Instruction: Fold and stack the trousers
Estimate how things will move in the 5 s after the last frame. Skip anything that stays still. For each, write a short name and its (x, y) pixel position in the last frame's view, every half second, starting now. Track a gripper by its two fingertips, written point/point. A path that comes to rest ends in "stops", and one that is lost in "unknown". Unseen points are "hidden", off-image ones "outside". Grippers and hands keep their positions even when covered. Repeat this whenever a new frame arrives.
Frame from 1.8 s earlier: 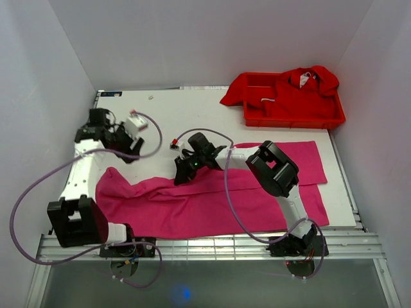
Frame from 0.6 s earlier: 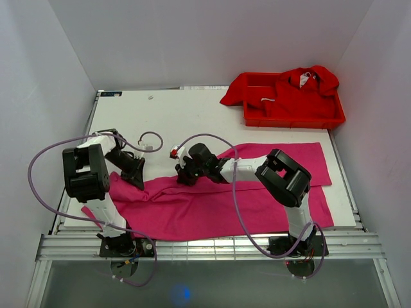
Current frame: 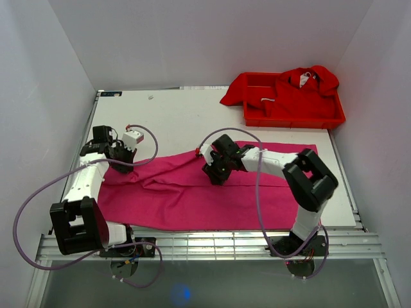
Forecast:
pink trousers: (214, 191) (209, 185) (207, 181) (218, 183) (223, 184) (224, 184) (224, 185) (234, 184) (243, 184) stops
robot's left gripper: (133, 168)/(133, 168) (123, 144)/(123, 144) (125, 127)/(132, 133) (100, 128)/(119, 136) (106, 148)/(119, 145) (126, 149)/(130, 144) (136, 152)/(136, 152) (154, 202)/(154, 202) (158, 194)/(158, 194) (159, 189)/(159, 189) (159, 180)/(157, 191)
robot's right gripper: (212, 182)/(216, 177) (214, 178)/(216, 173) (218, 177)/(220, 173) (231, 177)/(233, 173) (234, 180)/(236, 176) (234, 180)/(236, 176) (235, 179)/(236, 176) (232, 154)/(235, 150) (194, 132)/(200, 124) (164, 156)/(169, 149) (171, 161)/(171, 161)

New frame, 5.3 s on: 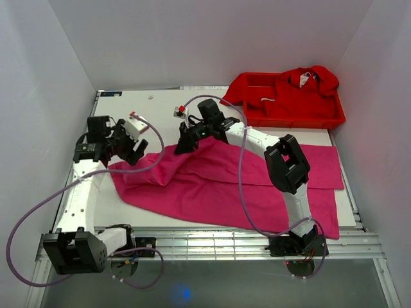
pink trousers: (241, 185) (243, 187) (247, 189) (246, 189) (236, 182) (219, 171) (220, 171) (219, 171) stops
robot's left gripper: (130, 141)/(144, 155) (133, 149)/(144, 154) (145, 154)/(154, 158) (155, 166)/(160, 168) (144, 135)/(144, 135) (116, 110)/(128, 112) (112, 147)/(120, 149) (117, 181)/(118, 181) (101, 185)/(111, 186) (124, 140)/(132, 141) (113, 150)/(118, 150)
robot's right gripper: (174, 152)/(174, 152) (180, 155)/(180, 155) (185, 181)/(185, 181) (186, 179)/(186, 179) (202, 173)/(205, 155) (248, 188)/(253, 176) (269, 197)/(274, 189) (273, 191)/(277, 184) (273, 191)/(277, 182) (285, 191)/(291, 183) (296, 192)/(302, 186)

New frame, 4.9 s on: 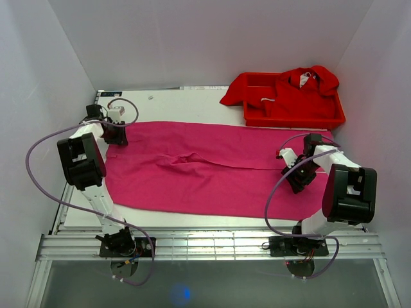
pink trousers: (219, 171) (209, 173) (205, 174) (205, 175) (209, 180) stops
robot's left gripper: (121, 144)/(127, 144) (103, 157)/(111, 157) (101, 157)/(111, 158) (109, 157)/(116, 159) (112, 162)/(119, 166) (90, 108)/(109, 112) (78, 108)/(95, 106) (82, 127)/(96, 125) (80, 134)/(94, 131) (80, 139)/(94, 137) (79, 140)/(93, 138)
robot's right gripper: (295, 192)/(301, 186) (290, 190)/(297, 183) (278, 159)/(283, 154) (281, 161)/(285, 157) (294, 170)/(298, 166) (295, 119)/(309, 112) (308, 123)/(320, 130) (313, 130)/(323, 134) (310, 131)/(317, 133) (309, 133)/(316, 134) (311, 136)/(311, 136)

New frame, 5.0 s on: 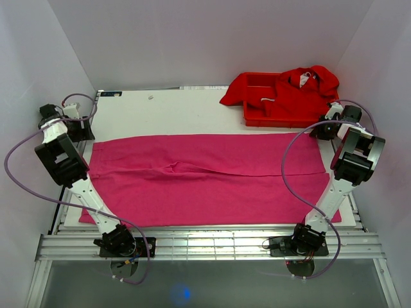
pink trousers: (210, 181) (210, 181) (210, 181) (210, 181) (210, 181) (208, 172) (209, 189) (209, 193) (208, 194) (207, 197) (211, 186)
robot's left gripper: (79, 140)/(94, 138) (78, 139)/(90, 139) (85, 135)/(94, 137) (93, 143)/(100, 144) (99, 143)/(99, 143) (83, 131)/(83, 131) (77, 174)/(77, 174) (87, 193)/(87, 193) (72, 181)/(72, 181) (80, 205)/(80, 205) (88, 199)/(88, 199)
robot's right gripper: (311, 136)/(311, 136) (313, 135)/(313, 135) (313, 133)/(313, 133) (312, 135)/(312, 135) (311, 133)/(311, 133) (325, 123)/(325, 123) (337, 154)/(337, 154) (331, 176)/(331, 176) (339, 169)/(339, 169) (323, 202)/(323, 202) (327, 196)/(327, 196)

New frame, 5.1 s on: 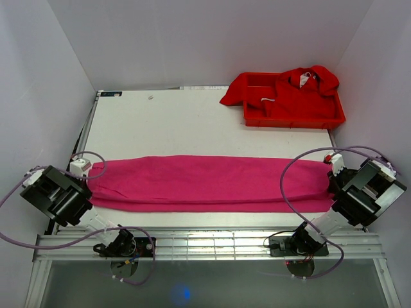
robot's left gripper: (91, 193)/(91, 193) (71, 174)/(83, 182) (110, 184)/(116, 193) (110, 185)/(115, 195) (106, 187)/(111, 197) (105, 191)/(106, 193) (103, 193)/(103, 193) (98, 180)/(98, 180) (105, 209)/(105, 209) (95, 183)/(95, 183) (96, 191)/(102, 198)
robot's right gripper: (329, 190)/(329, 190) (331, 189)/(342, 174) (271, 185)/(272, 173) (241, 194)/(240, 185) (236, 199)/(235, 193) (234, 194)/(234, 194) (234, 191)/(234, 191) (234, 187)/(234, 187) (235, 202)/(235, 202) (231, 194)/(231, 194) (232, 204)/(231, 197)

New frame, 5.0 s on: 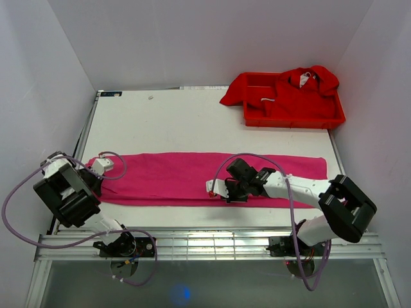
pink trousers: (206, 180) (208, 180) (209, 180) (209, 180) (209, 180) (209, 180) (208, 180) (208, 181) (208, 180) (210, 180) (215, 181)
robot's left gripper: (99, 194)/(100, 195) (89, 167)/(100, 180) (111, 182)/(120, 191) (109, 185)/(118, 192) (109, 185)/(118, 192) (109, 185)/(117, 192) (109, 185)/(117, 191) (108, 185)/(116, 189) (108, 166)/(117, 173) (136, 194)/(139, 198) (134, 178)/(140, 189)
robot's right gripper: (231, 198)/(231, 198) (241, 193)/(242, 182) (311, 185)/(314, 178) (317, 190)/(317, 187) (322, 191)/(323, 187) (321, 193)/(321, 190) (325, 192)/(325, 192) (323, 200)/(324, 194) (305, 175)/(308, 161) (234, 166)/(235, 163) (194, 145)/(196, 138)

